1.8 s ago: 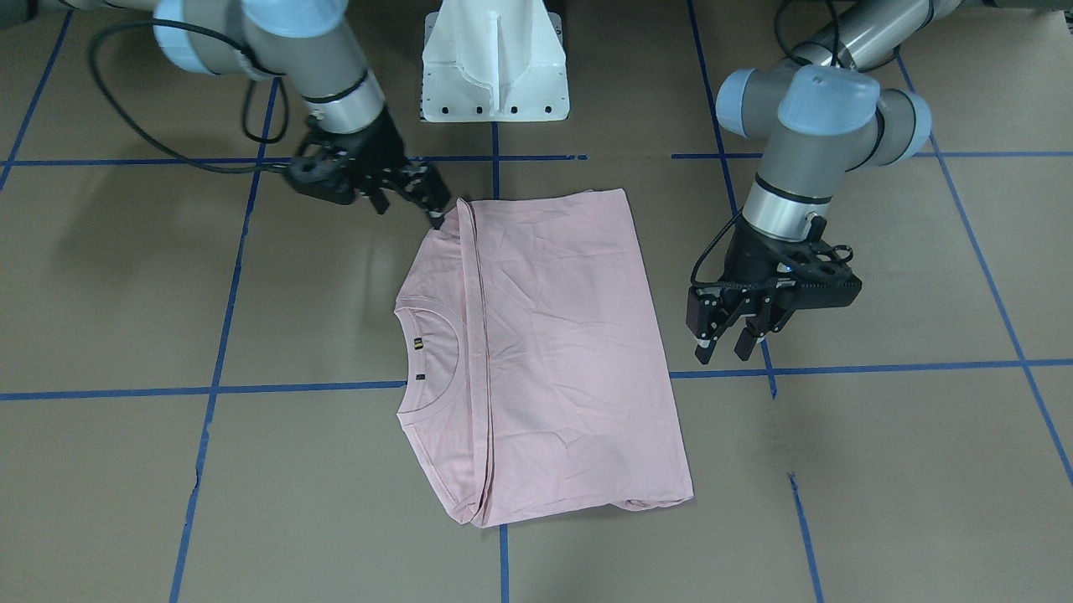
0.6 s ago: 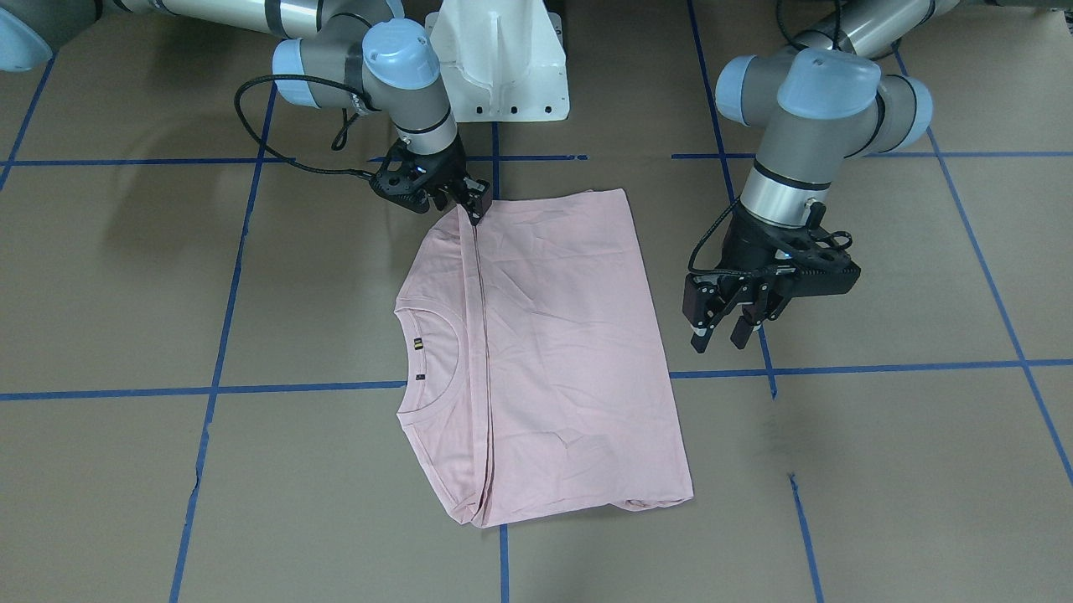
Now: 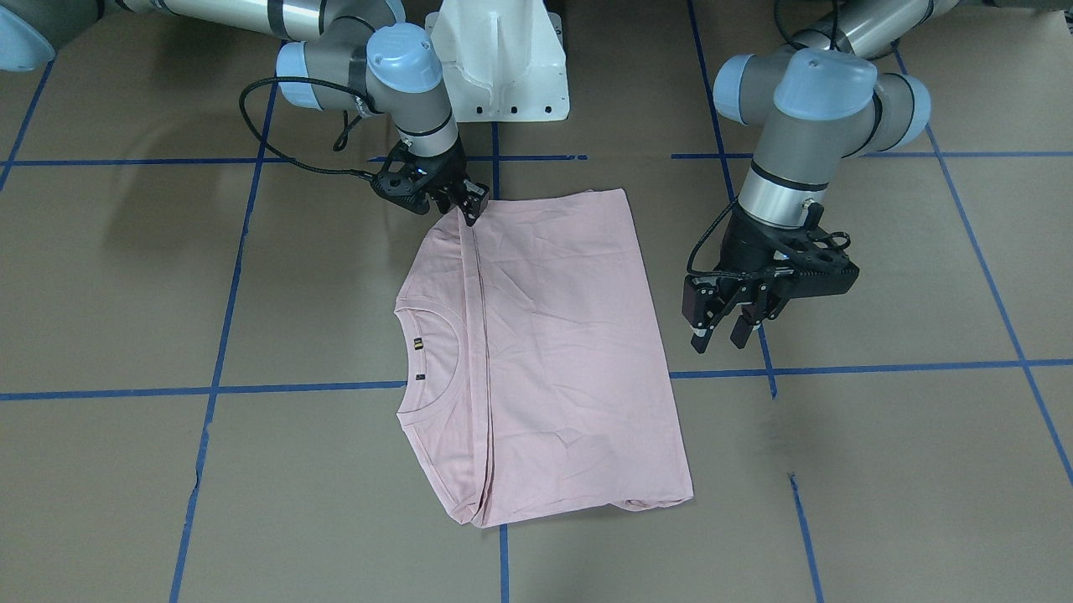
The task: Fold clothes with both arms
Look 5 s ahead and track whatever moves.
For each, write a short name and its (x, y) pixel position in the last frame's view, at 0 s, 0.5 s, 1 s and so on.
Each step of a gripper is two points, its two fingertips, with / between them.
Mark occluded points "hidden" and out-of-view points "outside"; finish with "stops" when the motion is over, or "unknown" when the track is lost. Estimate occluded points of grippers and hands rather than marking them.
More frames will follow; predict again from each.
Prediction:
pink T-shirt: (540, 355) (540, 355) (540, 355) (539, 353) (537, 350) (535, 347) (535, 346) (535, 345) (528, 334) (516, 314) (504, 297)
robot's left gripper: (734, 346)/(697, 350) (736, 346)/(699, 351) (726, 339)/(690, 344) (636, 252)/(605, 259) (607, 189)/(582, 204) (615, 181)/(591, 196) (615, 178)/(594, 192) (612, 180)/(598, 189) (602, 184)/(602, 184) (596, 172)/(596, 172) (586, 112)/(586, 112)
robot's right gripper: (473, 224)/(447, 212) (467, 221)/(454, 216) (462, 218)/(461, 217) (453, 205)/(452, 204) (451, 199)/(450, 198) (451, 198)/(450, 198) (452, 198)/(451, 197) (452, 198)/(450, 197) (447, 200)/(446, 199) (445, 191)/(443, 190) (419, 125)/(418, 125)

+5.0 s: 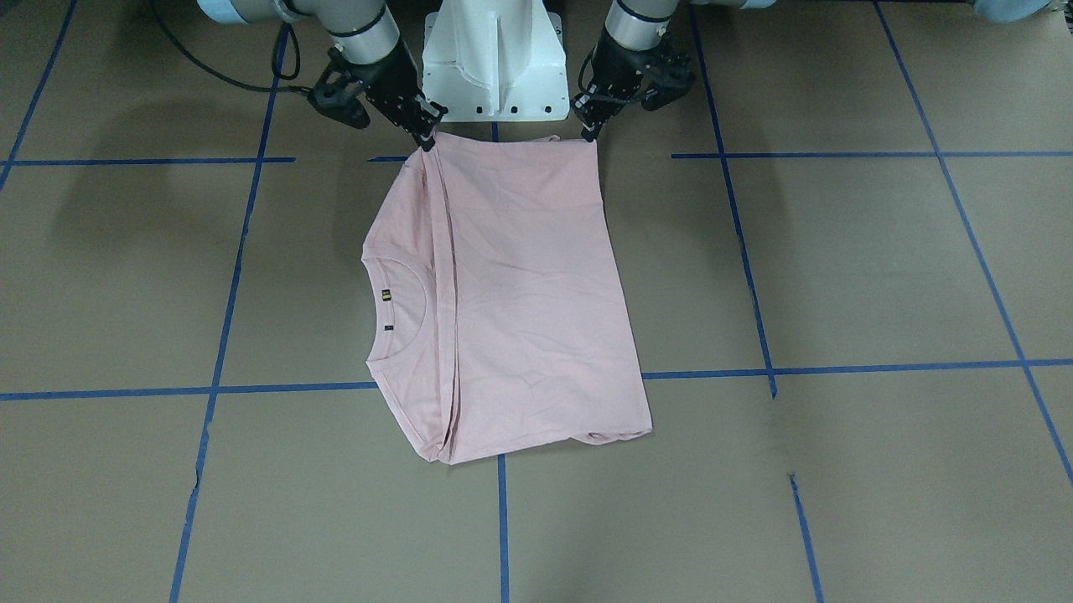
pink T-shirt: (505, 296) (497, 301) (495, 316) (497, 341) (501, 369) (503, 380) stops
robot's left gripper: (586, 119)/(586, 119) (583, 144)/(582, 144) (607, 231)/(607, 231) (613, 284)/(613, 284) (642, 385)/(642, 385) (696, 434)/(671, 438) (727, 410)/(701, 411) (914, 350)/(884, 344) outside outside outside
robot's right gripper: (421, 130)/(420, 129) (420, 172)/(419, 171) (424, 268)/(422, 267) (440, 322)/(438, 321) (437, 391)/(436, 390) (417, 462)/(388, 444) (317, 487)/(261, 457) outside outside outside outside

